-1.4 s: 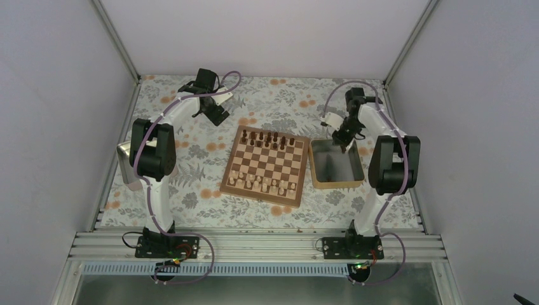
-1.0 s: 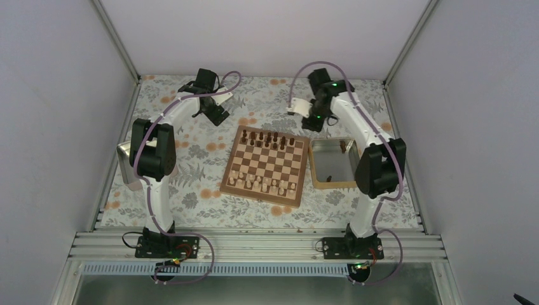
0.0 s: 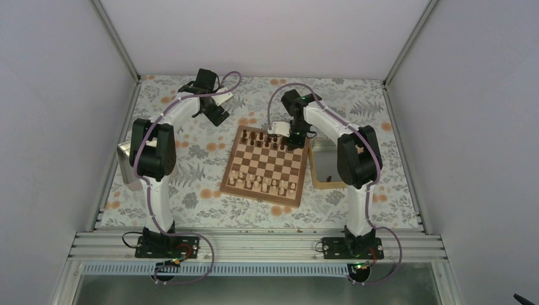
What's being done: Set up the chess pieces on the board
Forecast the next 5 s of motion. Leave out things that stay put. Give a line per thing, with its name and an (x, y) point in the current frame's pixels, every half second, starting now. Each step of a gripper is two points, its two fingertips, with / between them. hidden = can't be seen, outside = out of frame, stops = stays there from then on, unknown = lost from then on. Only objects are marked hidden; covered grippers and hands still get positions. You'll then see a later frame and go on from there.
dark chess rook: hidden hidden hidden hidden hidden hidden (343, 147) (343, 147) (343, 147) (347, 148) (356, 150)
robot's right gripper: (291, 149)/(291, 147) (290, 150)/(291, 149) (291, 150)/(291, 149) (291, 150)/(292, 148) (292, 151)/(293, 146) (292, 145)/(294, 140) (324, 135)/(327, 127) (338, 140)/(343, 130) (336, 143)/(341, 134) (336, 143)/(338, 140) (355, 143)/(356, 142)

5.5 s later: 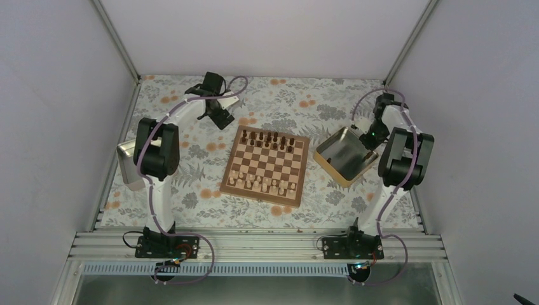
dark chess rook: (367, 156) (371, 164) (373, 170) (373, 170) (372, 170) (372, 170) (372, 170) (372, 170) hidden hidden hidden
robot's right gripper: (369, 149)/(369, 149) (375, 161)/(376, 161) (370, 149)/(378, 144) (343, 155)/(346, 150) (330, 167)/(333, 162) (330, 166)/(332, 163) (334, 160)/(335, 158) (329, 134)/(330, 132) (305, 143)/(305, 142) (298, 147)/(298, 146) (298, 148)/(298, 147)

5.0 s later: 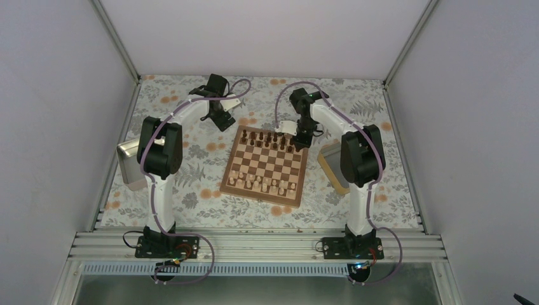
robot's right gripper: (298, 149)/(298, 147) (298, 151)/(299, 148) (306, 145)/(308, 138) (370, 155)/(373, 142) (382, 157)/(381, 144) (379, 164)/(377, 152) (361, 151)/(364, 142) (361, 157)/(366, 151) (369, 146)/(375, 139) (353, 145)/(354, 134) (342, 145)/(341, 137)

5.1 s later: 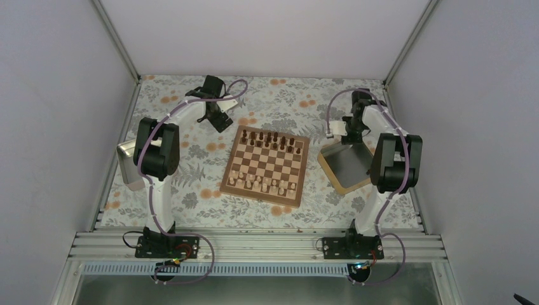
yellow-rimmed metal tin: (349, 164) (347, 159) (347, 159) (347, 159) (357, 165) (364, 170) (362, 166) (358, 166) (355, 163) stops
dark chess rook: (372, 170) (370, 166) (370, 166) (370, 166) (376, 164) hidden (368, 148) hidden (356, 144) hidden hidden
robot's right gripper: (343, 144)/(342, 135) (348, 142)/(353, 134) (366, 140)/(373, 134) (364, 145)/(366, 143) (365, 145)/(366, 145) (360, 151)/(360, 149) (347, 144)/(347, 143) (339, 148)/(337, 145) (352, 138)/(355, 129) (352, 157)/(359, 151) (357, 150)/(365, 145)

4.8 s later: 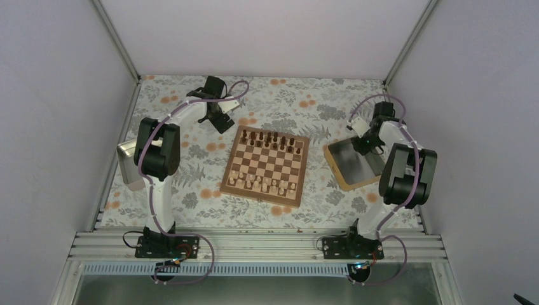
dark chess rook: hidden hidden hidden hidden (367, 146) hidden hidden hidden (369, 158) stops
robot's right gripper: (355, 149)/(363, 144) (359, 149)/(366, 145) (359, 147)/(361, 145) (363, 145)/(365, 144) (380, 153)/(381, 151) (375, 159)/(376, 157) (379, 153)/(379, 151) (376, 158)/(375, 150) (378, 147)/(382, 138) (375, 161)/(379, 152) (372, 161)/(375, 152)

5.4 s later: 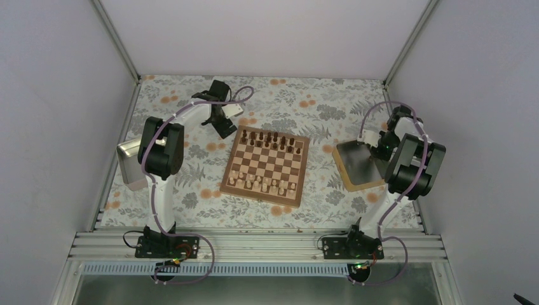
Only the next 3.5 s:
dark chess rook: (372, 157) (374, 153) hidden hidden hidden hidden (300, 144) (300, 144)
robot's left gripper: (219, 116)/(231, 133) (218, 116)/(230, 133) (213, 116)/(226, 133) (208, 114)/(221, 131) stops
robot's right gripper: (374, 157)/(375, 154) (377, 149)/(378, 146) (368, 138)/(369, 136) (314, 132)/(314, 130) (302, 138)/(302, 135) (303, 142)/(303, 140) stops

